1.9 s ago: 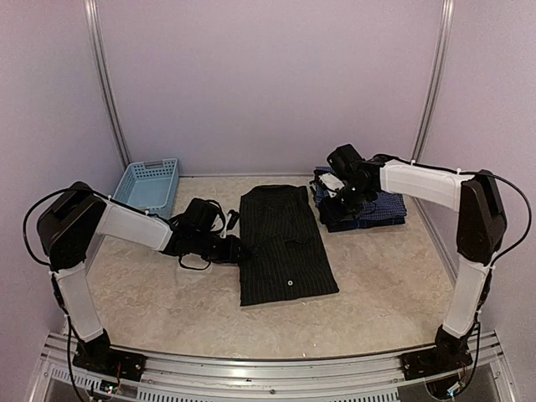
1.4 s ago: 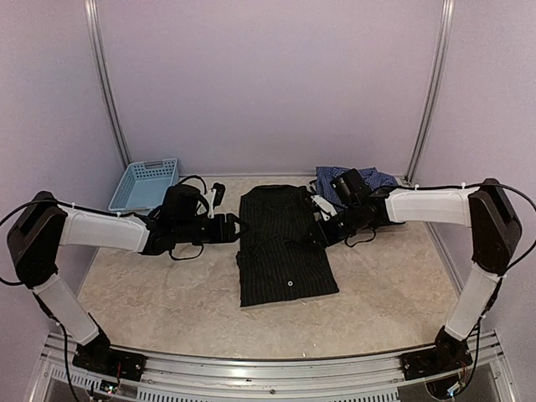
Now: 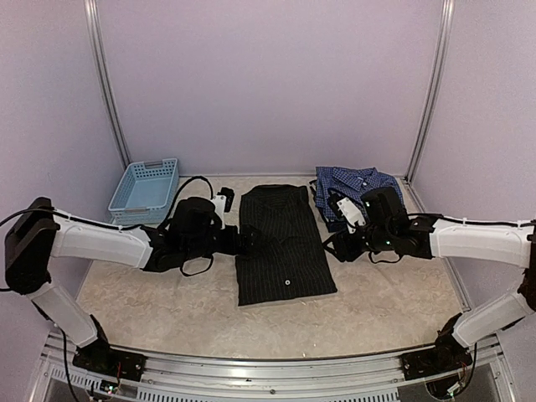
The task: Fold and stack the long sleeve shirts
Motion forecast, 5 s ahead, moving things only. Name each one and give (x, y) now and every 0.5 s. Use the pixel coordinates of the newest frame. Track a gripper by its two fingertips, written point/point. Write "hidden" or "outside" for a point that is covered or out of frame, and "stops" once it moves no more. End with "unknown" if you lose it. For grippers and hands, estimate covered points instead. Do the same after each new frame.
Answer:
black pinstriped shirt: (282, 247) (282, 247) (282, 247) (282, 247) (282, 247) (280, 242) (279, 240) (296, 263) (313, 284) (325, 287) (325, 276)
robot's left gripper: (232, 230)/(261, 234) (191, 220)/(223, 221) (220, 262)/(249, 286) (274, 268)/(294, 301) (287, 272)/(296, 305) (288, 266)/(294, 290) (290, 282)/(290, 283) (310, 309)/(310, 310) (341, 344)/(341, 345) (346, 289)/(347, 288) (331, 251)/(331, 250)
robot's right gripper: (324, 245)/(339, 235) (335, 250)/(362, 236) (315, 294)/(338, 274) (319, 282)/(345, 271) (329, 282)/(353, 276) (335, 276)/(359, 271) (340, 273)/(365, 268) (350, 258)/(376, 253) (373, 214)/(399, 216) (377, 219)/(403, 220) (377, 219)/(403, 220)

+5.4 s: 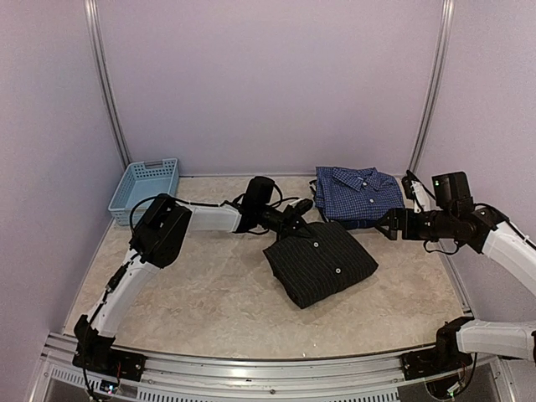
black pinstriped shirt: (321, 262) (309, 259) (304, 257) (304, 257) (304, 257) (305, 256) (308, 255) (308, 256) (307, 256) (307, 256) (303, 259)
robot's left gripper: (315, 240)/(315, 238) (295, 235)/(302, 220) (282, 212)/(294, 201) (244, 232)/(270, 227) (244, 247)/(263, 244) (261, 247)/(262, 247) (273, 226)/(273, 226) (267, 242)/(269, 241) (251, 232)/(269, 226) (256, 248)/(276, 242) (258, 259)/(274, 256)
robot's right gripper: (376, 224)/(401, 226) (375, 230)/(399, 232) (364, 246)/(386, 248) (339, 240)/(362, 242) (327, 242)/(342, 243) (335, 242)/(335, 242) (342, 239)/(342, 239) (340, 252)/(346, 252) (341, 241)/(355, 241) (332, 247)/(352, 249) (327, 265)/(342, 266)

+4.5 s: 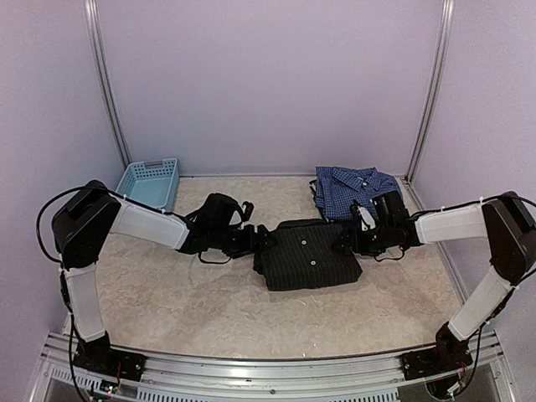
black pinstriped shirt: (307, 256) (303, 260) (288, 274) (291, 276) (293, 277) (293, 277) (290, 280) (292, 290) stops
robot's left gripper: (257, 249)/(276, 243) (257, 259)/(274, 256) (225, 250)/(251, 249) (224, 266)/(254, 266) (241, 291)/(270, 294) (232, 292)/(263, 298) (221, 285)/(254, 291) (216, 275)/(252, 281) (213, 299)/(246, 302) (227, 310)/(258, 313) (229, 313)/(260, 317)
robot's right gripper: (332, 247)/(351, 249) (326, 267)/(341, 268) (314, 290)/(339, 289) (315, 236)/(344, 230) (295, 238)/(316, 230) (293, 249)/(308, 244) (296, 252)/(309, 246) (311, 268)/(328, 265) (306, 245)/(325, 241) (302, 259)/(318, 256) (303, 263)/(315, 262)

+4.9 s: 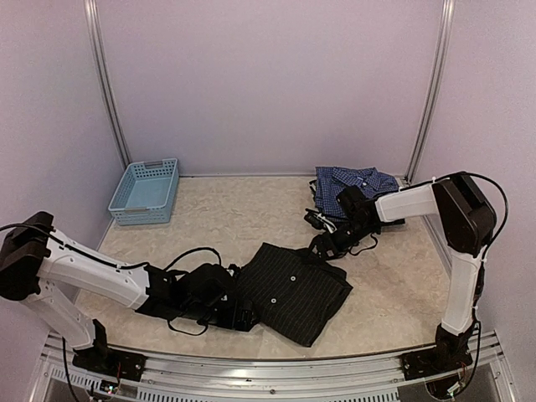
black pinstriped shirt: (291, 291) (291, 292) (291, 292) (289, 294) (297, 291) (351, 264) (404, 243) (363, 272) (330, 281) stops
robot's left gripper: (229, 314)/(260, 318) (231, 311)/(261, 315) (231, 309)/(261, 314) (233, 307)/(263, 312) (229, 306)/(261, 313) (214, 271)/(249, 274) (206, 263)/(240, 265) (200, 261)/(234, 263) (186, 258)/(220, 257) (193, 257)/(226, 255) (228, 262)/(258, 259)
robot's right gripper: (303, 263)/(315, 261) (304, 263)/(315, 262) (302, 265)/(313, 264) (296, 274)/(303, 275) (302, 277)/(302, 278) (369, 208)/(371, 208) (399, 221)/(401, 220) (339, 259)/(342, 256) (294, 286)/(315, 269) (279, 285)/(310, 267) (344, 249)/(375, 247)

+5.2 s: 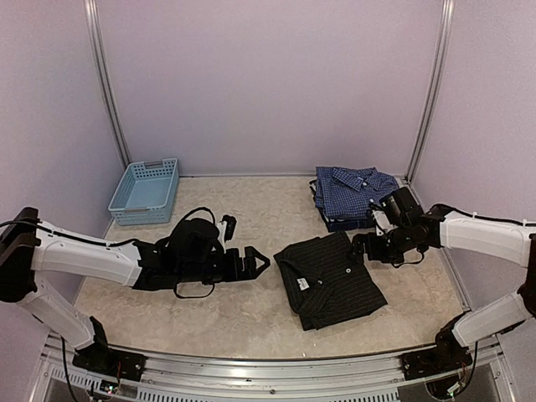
black pinstriped shirt: (330, 281) (328, 282) (295, 280) (254, 271) (250, 270) (250, 270) (250, 272) (246, 277) stops
robot's left gripper: (241, 267)/(269, 263) (247, 270)/(275, 266) (218, 255)/(248, 249) (180, 242)/(209, 232) (183, 261)/(211, 251) (198, 289)/(223, 276) (201, 288)/(222, 276) (191, 270)/(213, 259) (175, 261)/(200, 252) (168, 247)/(194, 236) (166, 246)/(192, 235)
robot's right gripper: (347, 256)/(376, 257) (341, 286)/(366, 290) (296, 309)/(323, 308) (248, 321)/(274, 312) (289, 273)/(318, 265) (281, 249)/(307, 243) (278, 272)/(301, 266) (270, 294)/(295, 285) (279, 292)/(307, 282) (335, 215)/(365, 215) (371, 189)/(397, 194)

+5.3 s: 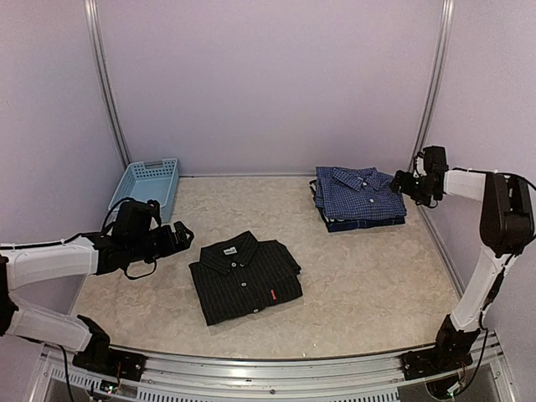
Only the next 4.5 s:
blue checked shirt: (359, 194) (359, 194) (359, 198) (358, 213) (346, 222) stops
navy shirt with white lettering: (358, 204) (358, 204) (355, 208) (355, 222) (344, 232) stops
robot's left gripper: (166, 246)/(192, 235) (166, 246)/(192, 235) (167, 247)/(193, 235) (168, 247)/(194, 236) (169, 249)/(196, 238) (178, 278)/(203, 268) (189, 286)/(212, 274) (189, 286)/(212, 273) (189, 288)/(212, 276) (196, 292)/(219, 280)
robot's right gripper: (390, 186)/(412, 196) (382, 198)/(398, 208) (385, 218)/(386, 218) (387, 233)/(388, 233) (375, 242)/(376, 243) (367, 220)/(388, 220) (305, 248)/(327, 241) (266, 264)/(289, 256) (272, 265)/(295, 258) (270, 268)/(294, 262)

